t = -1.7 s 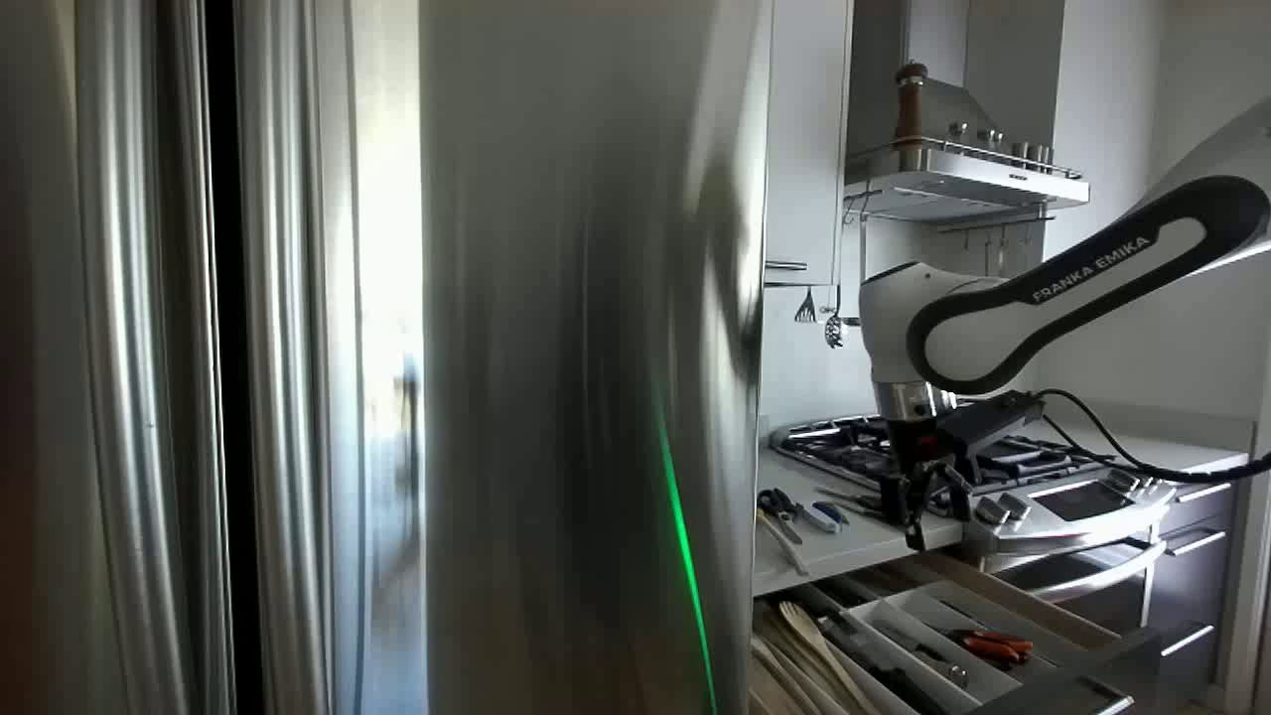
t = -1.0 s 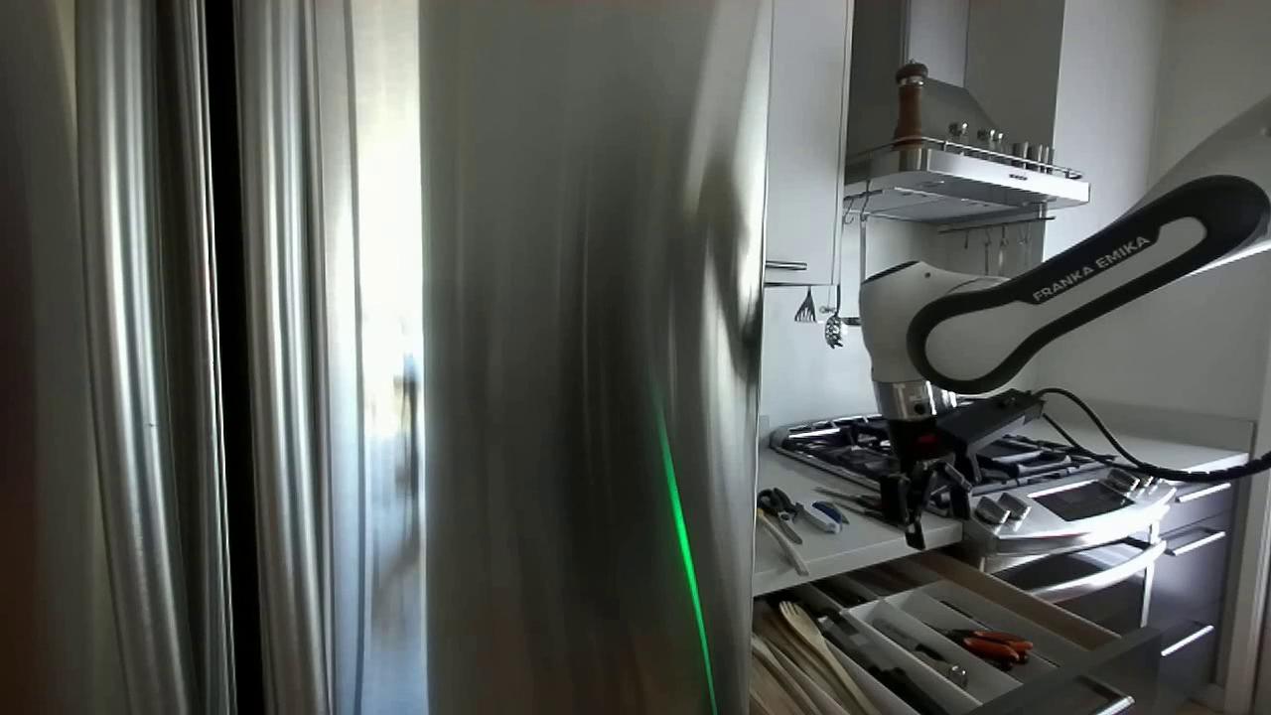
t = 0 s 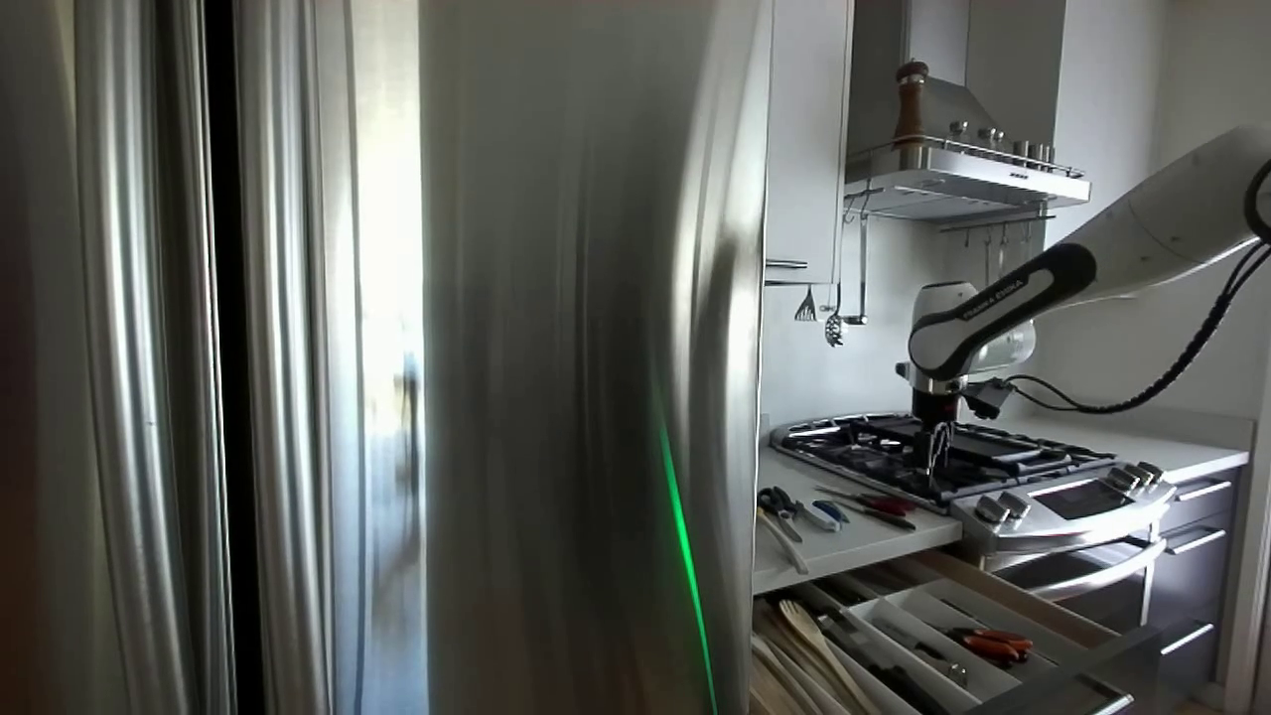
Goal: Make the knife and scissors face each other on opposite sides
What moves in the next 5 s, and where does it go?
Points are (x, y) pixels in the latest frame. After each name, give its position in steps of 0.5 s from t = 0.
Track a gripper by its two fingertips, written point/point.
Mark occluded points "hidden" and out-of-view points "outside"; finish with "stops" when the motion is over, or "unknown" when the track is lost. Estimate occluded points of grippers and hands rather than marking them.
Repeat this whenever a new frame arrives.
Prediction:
gripper: (939, 467)/(926, 487) (933, 466)/(919, 482) (935, 463)/(917, 475) (923, 481)/(904, 490) (903, 491)/(891, 498) (890, 496)/(877, 503) (882, 499)/(876, 502) (869, 449)/(869, 449) (867, 426)/(867, 426) (881, 460)/(871, 464) (892, 487)/(877, 491)

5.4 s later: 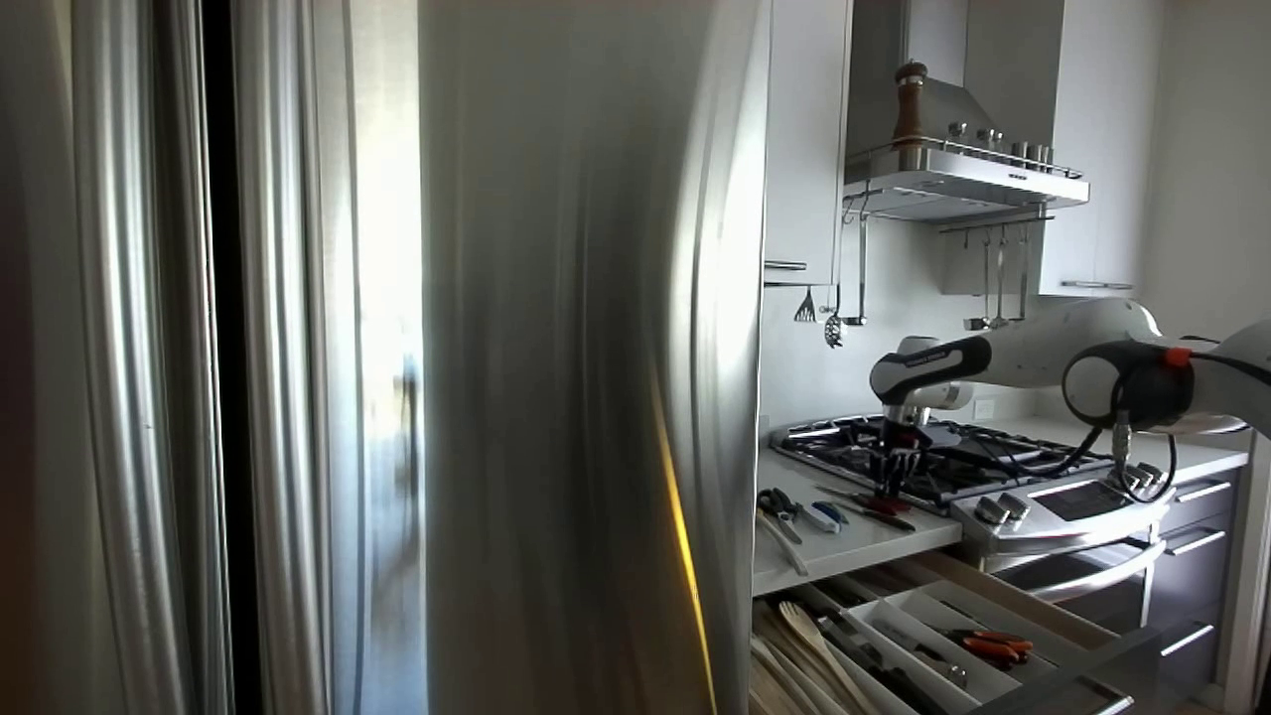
red-handled scissors: (870, 503) (870, 503) (870, 503) (865, 479) (859, 452) (839, 432) (800, 417) (761, 437) (751, 453) hidden hidden
gripper: (894, 496)/(881, 499) (890, 500)/(878, 502) (889, 503)/(877, 507) (886, 503)/(878, 506) (877, 460)/(869, 462) (862, 436)/(854, 438) (817, 413)/(811, 417) (761, 441)/(759, 446) (767, 449)/(765, 454) (738, 470)/(739, 475) (728, 492)/(730, 498)

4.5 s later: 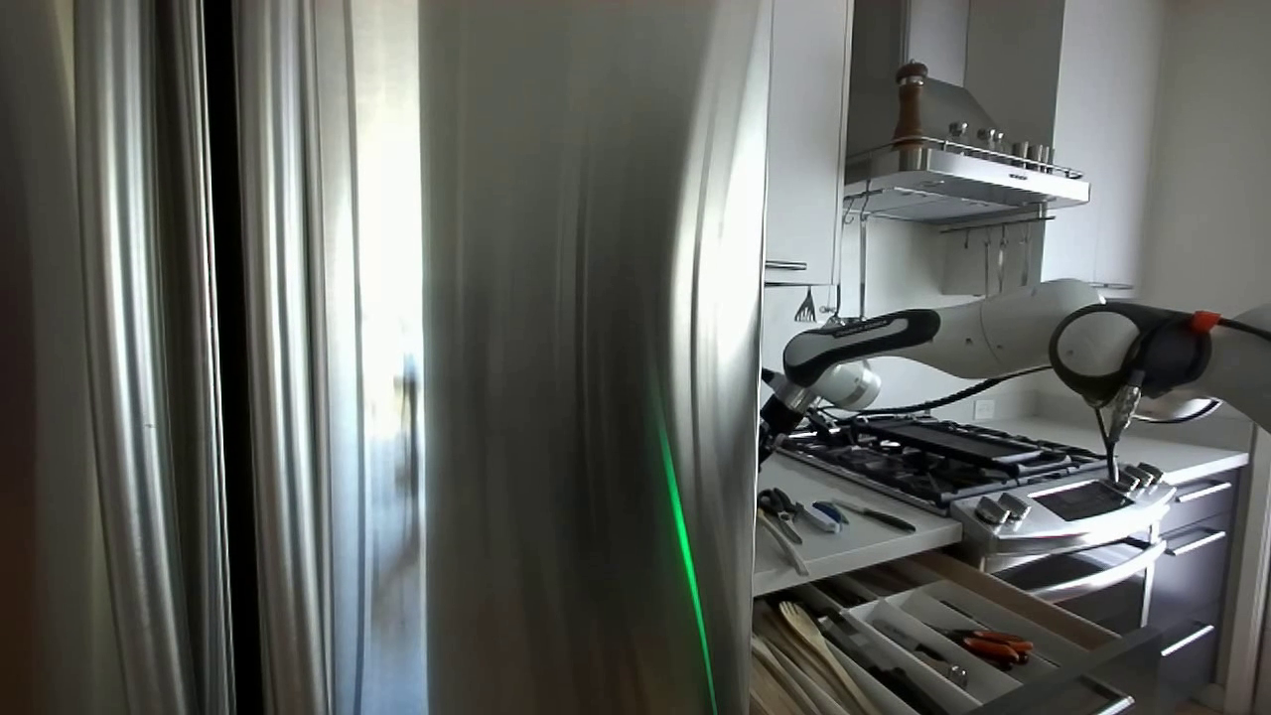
gripper: (737, 471)/(738, 477) (728, 493)/(730, 500) (729, 516)/(732, 522) (725, 511)/(730, 523) (779, 472)/(782, 487) (864, 490)/(857, 500) (892, 489)/(879, 497) (906, 500)/(879, 510) (896, 509)/(862, 516) (901, 510)/(871, 518) (888, 515)/(874, 519)

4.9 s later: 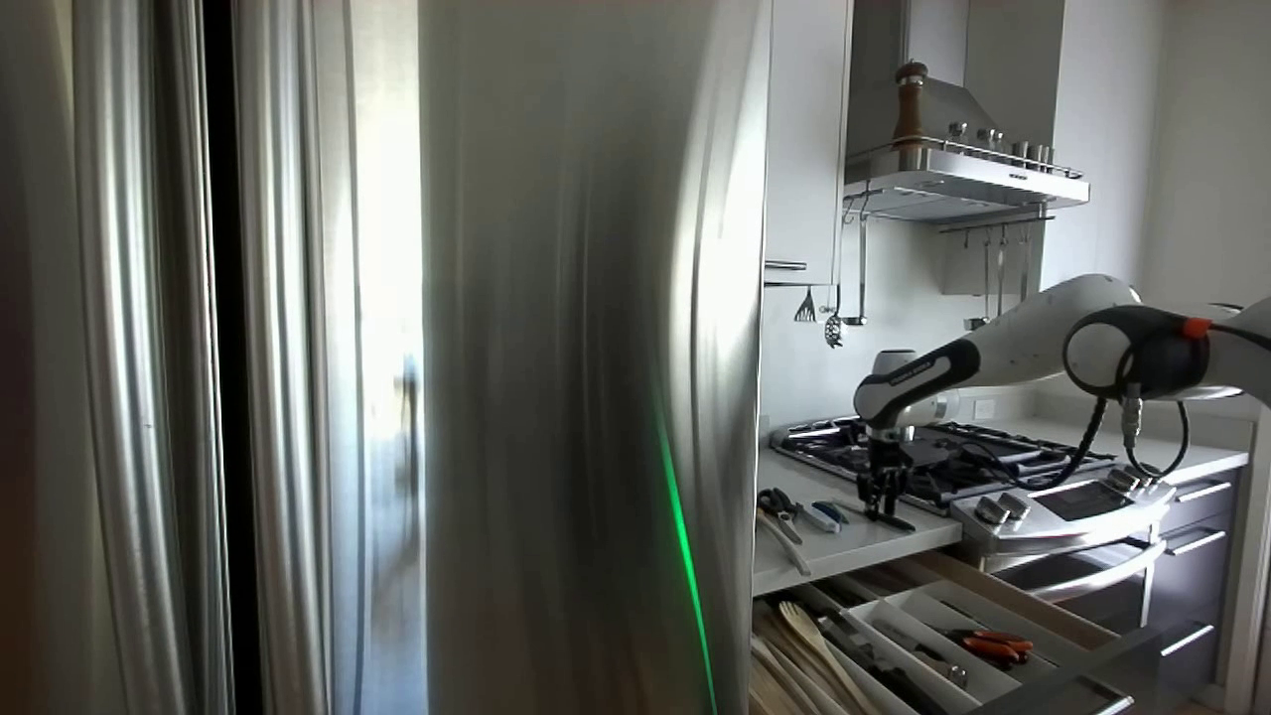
black-handled knife: (876, 516) (879, 501) (883, 487) (884, 475) (874, 481) (861, 493) (864, 499) stops
gripper: (889, 515)/(874, 520) (881, 513)/(875, 515) (896, 487)/(893, 491) (895, 484)/(894, 488) (880, 485)/(880, 490) (869, 496)/(871, 501) (876, 498)/(880, 503) stops

